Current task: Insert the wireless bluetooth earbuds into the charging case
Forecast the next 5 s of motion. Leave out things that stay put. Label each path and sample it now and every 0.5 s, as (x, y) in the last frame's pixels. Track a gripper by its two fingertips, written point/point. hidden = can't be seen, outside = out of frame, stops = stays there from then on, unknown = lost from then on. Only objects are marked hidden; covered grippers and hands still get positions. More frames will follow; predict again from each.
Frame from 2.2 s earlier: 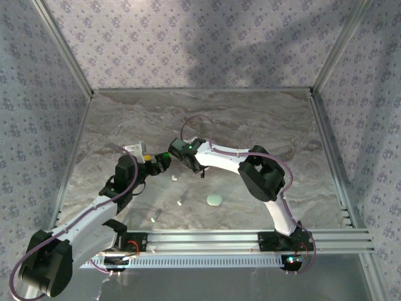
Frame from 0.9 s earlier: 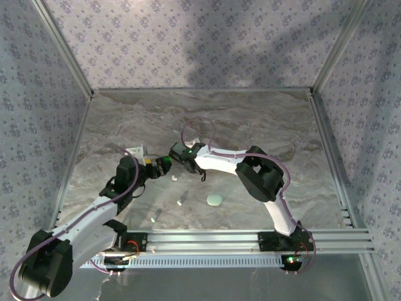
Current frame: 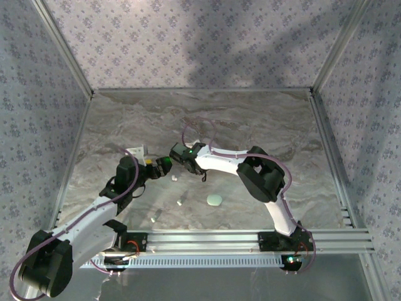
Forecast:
robot's left gripper: (152, 161)/(169, 158) (154, 158)/(170, 156) (155, 157)/(171, 155) (163, 157)/(179, 157) (182, 158)/(200, 167) (185, 157)/(203, 169) (152, 150)/(170, 149) (149, 153)/(165, 147) (153, 166)/(169, 160) (163, 169)/(172, 165) (167, 174)/(175, 171)
robot's right gripper: (206, 164)/(210, 161) (205, 164)/(209, 162) (195, 171)/(200, 168) (213, 164)/(224, 163) (232, 167)/(251, 170) (227, 167)/(246, 170) (200, 169)/(221, 166) (195, 168)/(214, 164) (220, 165)/(237, 162) stops

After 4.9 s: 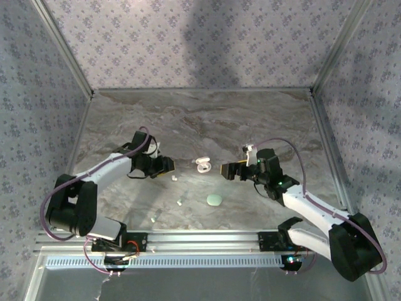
pale pink earbud: (174, 178) (174, 178) (174, 178) (174, 178) (174, 178) (177, 177) (180, 175) (184, 172) (186, 172) (188, 171) hidden
robot's left gripper: (166, 173)/(174, 169) (169, 176)/(175, 174) (170, 179)/(175, 177) (171, 179)/(176, 177) (172, 179)/(176, 178) (174, 178)/(177, 178) (177, 174)/(179, 173) (184, 169)/(186, 169) stops
robot's right gripper: (222, 166)/(238, 164) (220, 168)/(236, 166) (220, 169)/(235, 166) (219, 168)/(235, 166) (219, 169)/(234, 166) (218, 169)/(233, 166) (220, 168)/(234, 167) (224, 159)/(226, 160) (216, 162)/(216, 162) (210, 165)/(210, 165) (208, 169)/(208, 169)

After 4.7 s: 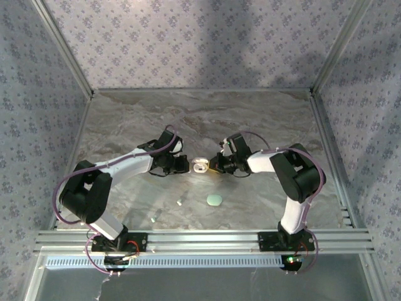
robot's left gripper: (186, 170)/(188, 170) (185, 170)/(187, 170) (191, 162)/(192, 163) (193, 163)/(193, 164) (193, 163)/(194, 164) (194, 165)/(194, 165) (195, 165)/(196, 166) (195, 166)/(198, 167) (195, 166)/(199, 168) (196, 167)/(201, 170) (191, 163)/(202, 167)
robot's right gripper: (208, 167)/(209, 167) (214, 164)/(214, 164) (226, 158)/(240, 159) (230, 157)/(246, 159) stops

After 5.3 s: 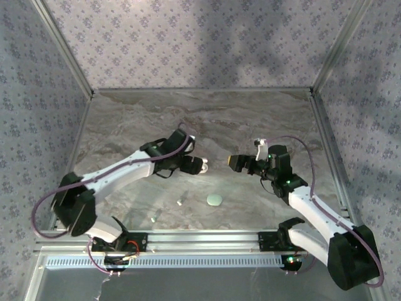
robot's left gripper: (179, 160)/(198, 165) (165, 158)/(185, 164) (153, 155)/(174, 160) (160, 158)/(180, 162) (166, 160)/(183, 160) (168, 159)/(183, 156) (176, 161)/(187, 157) (177, 161)/(185, 159) (184, 165)/(187, 164) (189, 167)/(189, 166) (193, 172)/(193, 172)
robot's right gripper: (229, 158)/(244, 158) (233, 160)/(249, 158) (235, 160)/(252, 160) (232, 160)/(249, 161) (221, 161)/(238, 161) (218, 161)/(235, 161) (222, 159)/(240, 160) (220, 150)/(239, 152) (211, 145)/(226, 147) (204, 148)/(208, 148) (200, 152)/(202, 153)

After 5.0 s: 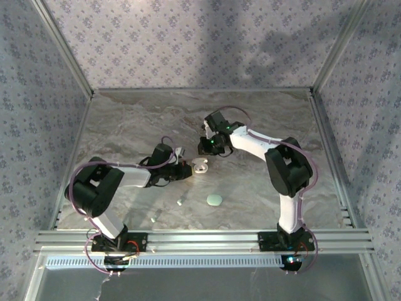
robot's left gripper: (193, 172)/(193, 172) (193, 171)/(193, 171) (193, 172)/(193, 172) (193, 169)/(193, 169) (181, 162)/(185, 162) (166, 157)/(175, 157) (155, 156)/(174, 156) (153, 160)/(170, 156) stops
robot's right gripper: (200, 153)/(202, 153) (197, 157)/(200, 158) (195, 160)/(197, 160) (197, 161)/(200, 161) (200, 162)/(211, 161) (202, 167)/(219, 165) (195, 167)/(216, 165) (191, 167)/(211, 165) (195, 169)/(210, 168) (212, 167)/(224, 167) (236, 164)/(249, 166)

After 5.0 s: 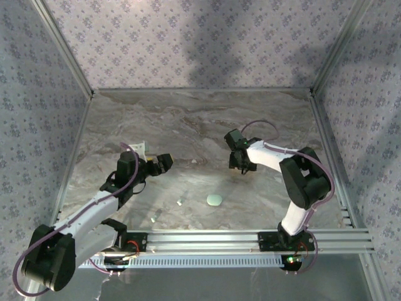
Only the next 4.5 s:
mint green charging case: (214, 200) (214, 200) (214, 200) hidden hidden hidden hidden (216, 177) (213, 177) (212, 176)
robot's right gripper: (236, 164)/(249, 166) (232, 162)/(252, 163) (216, 184)/(237, 177) (211, 205)/(229, 192) (211, 205)/(226, 193) (216, 198)/(226, 191) (218, 196)/(226, 191) (214, 179)/(223, 176) (208, 176)/(218, 174) (205, 177)/(220, 174)

